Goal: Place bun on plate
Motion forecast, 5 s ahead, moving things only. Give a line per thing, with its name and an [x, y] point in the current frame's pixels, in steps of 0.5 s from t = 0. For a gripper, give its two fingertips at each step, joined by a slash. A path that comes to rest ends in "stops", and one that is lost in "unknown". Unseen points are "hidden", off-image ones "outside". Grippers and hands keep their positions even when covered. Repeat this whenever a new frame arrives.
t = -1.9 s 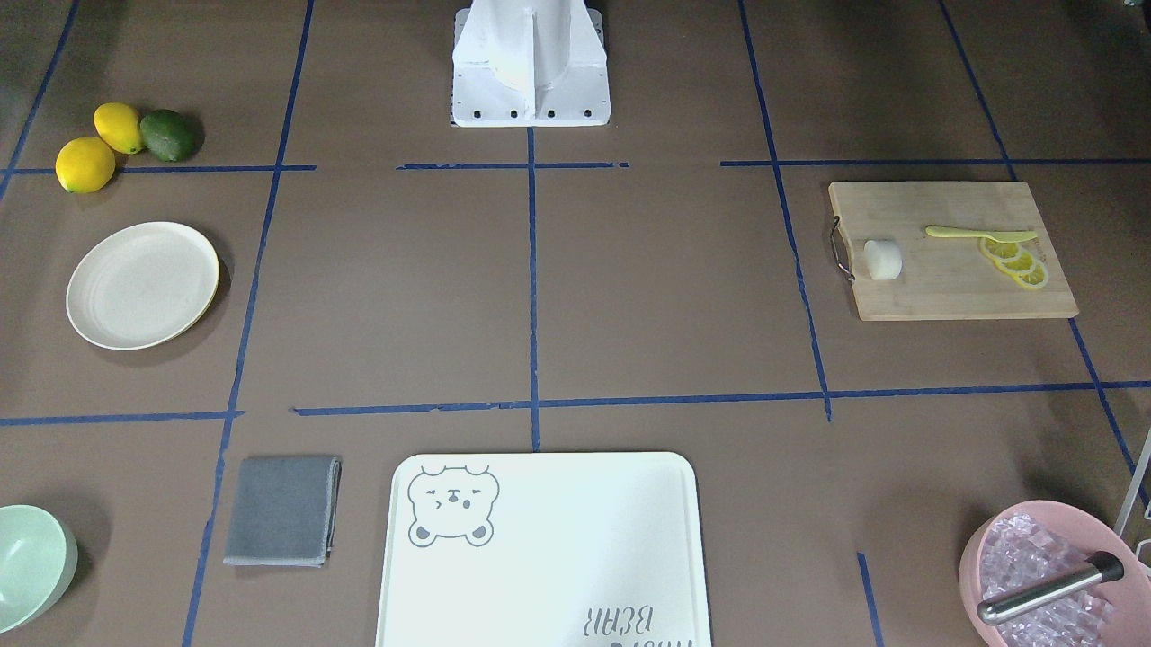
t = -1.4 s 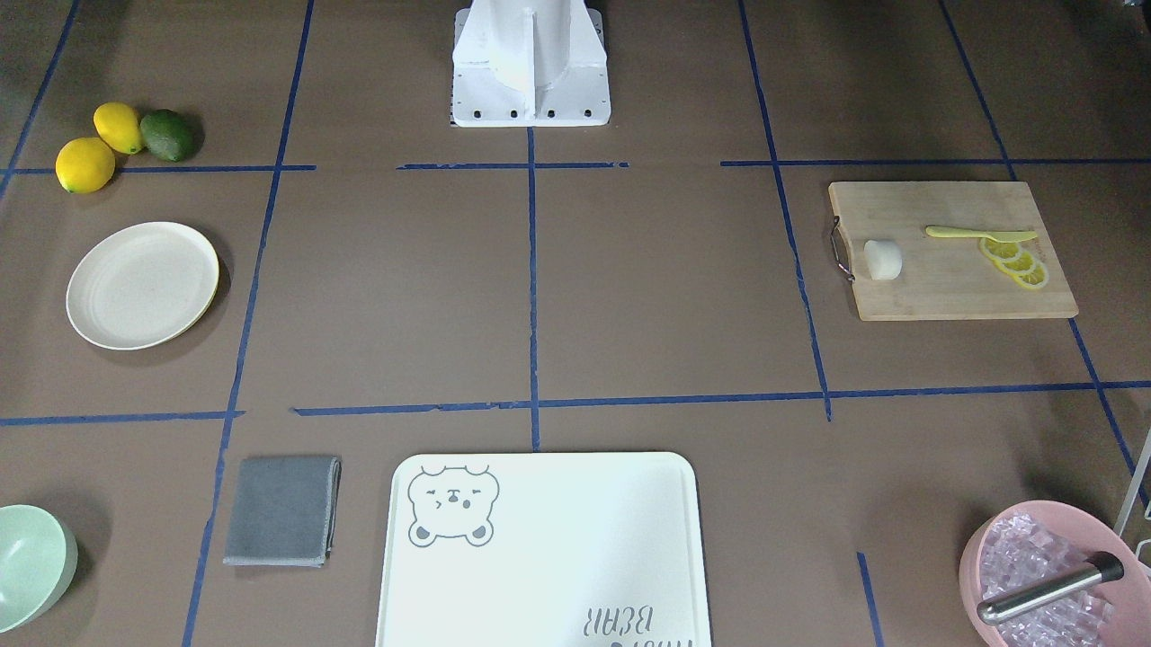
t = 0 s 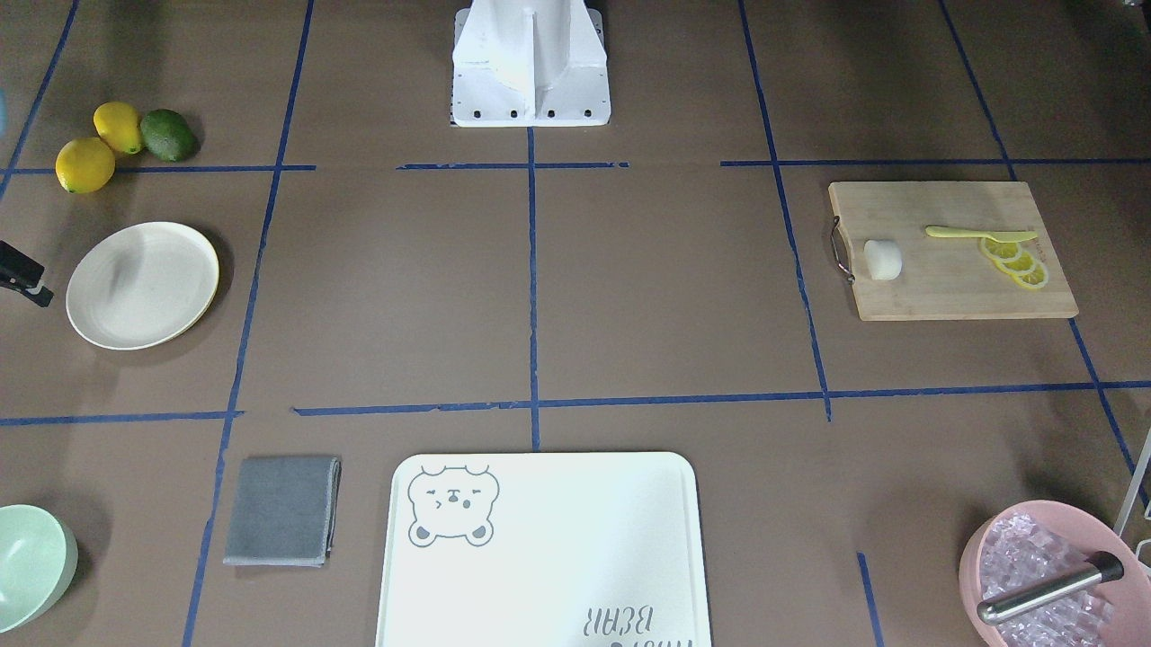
round white plate: [142, 284] [142, 284] [142, 284] [145, 283] [163, 280] [275, 277] [387, 275] [470, 273] [497, 271] [525, 270] [529, 270]
robot's left gripper: outside outside outside outside outside outside outside outside outside outside outside/[1142, 250]
robot's right gripper: [47, 302]/outside [85, 287]/[23, 292] [100, 284]/[43, 289] [92, 286]/[67, 289] [89, 283]/[85, 283] [122, 266]/[119, 267] [276, 278]/[274, 278] [433, 270]/[430, 270] [463, 260]/[460, 261] [471, 257]/[458, 259] [468, 249]/[417, 253]

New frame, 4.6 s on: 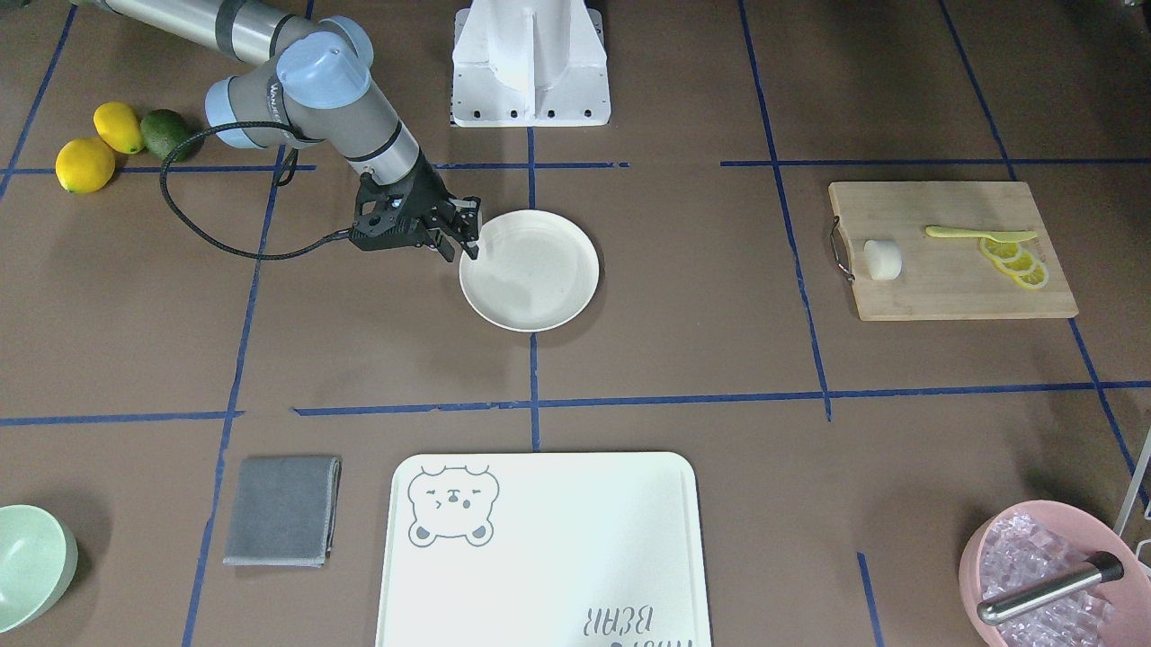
small white bun: [881, 259] [881, 259] [881, 259] [881, 259] [881, 259] [881, 259] [881, 259] [881, 259] [878, 257] [853, 252] [741, 251]
robot's left gripper: outside outside/[1119, 255] [1029, 247]/[971, 248] [940, 234]/[886, 240] [904, 244]/[852, 251] [900, 255]/[849, 260] [901, 255]/[853, 260] [891, 258]/[861, 261] [882, 255]/[864, 257] [861, 249]/[843, 251] [759, 241]/[739, 244]
robot's right gripper: [474, 256]/[455, 259] [461, 247]/[404, 250] [372, 252]/[299, 256] [248, 267]/[167, 276] [127, 276]/[39, 287] [77, 275]/outside [74, 275]/outside [70, 273]/outside [68, 272]/outside [33, 269]/outside outside

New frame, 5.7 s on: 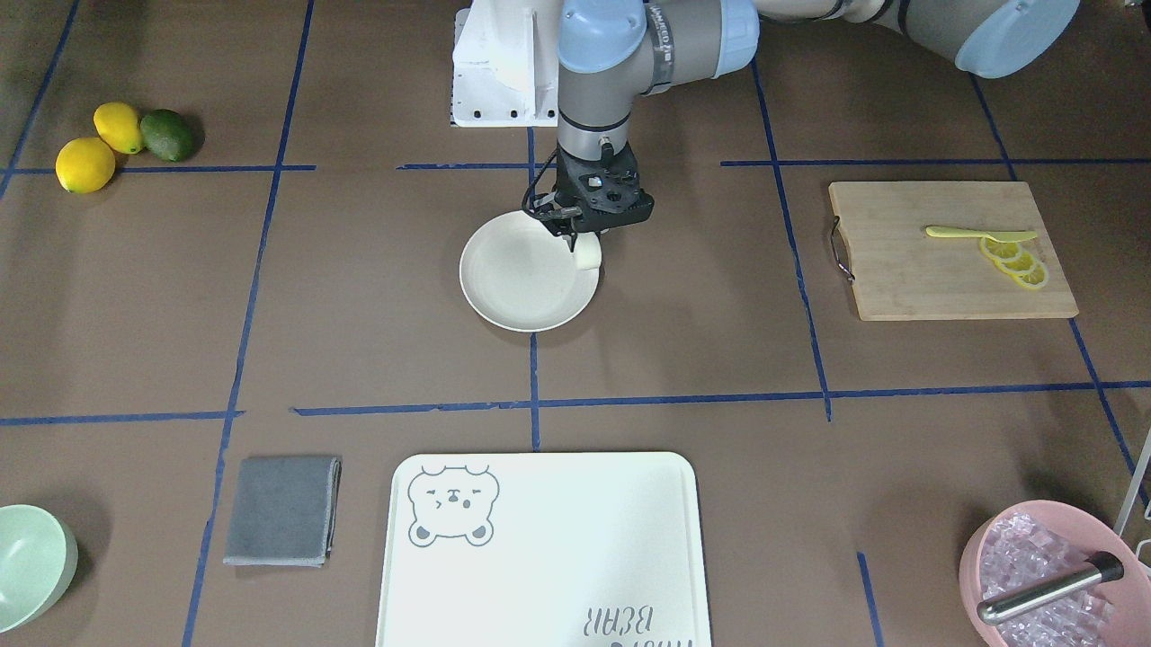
small white bun: [586, 250] [562, 256] [538, 263] stops
robot's left gripper: [593, 245]/[574, 248] [549, 251]/[530, 255] [538, 258]/[518, 261] [550, 258]/[514, 264] [573, 258]/[511, 264] [692, 272]/[624, 273] [894, 299]/[818, 290] [1141, 305]/[1058, 291] outside outside outside

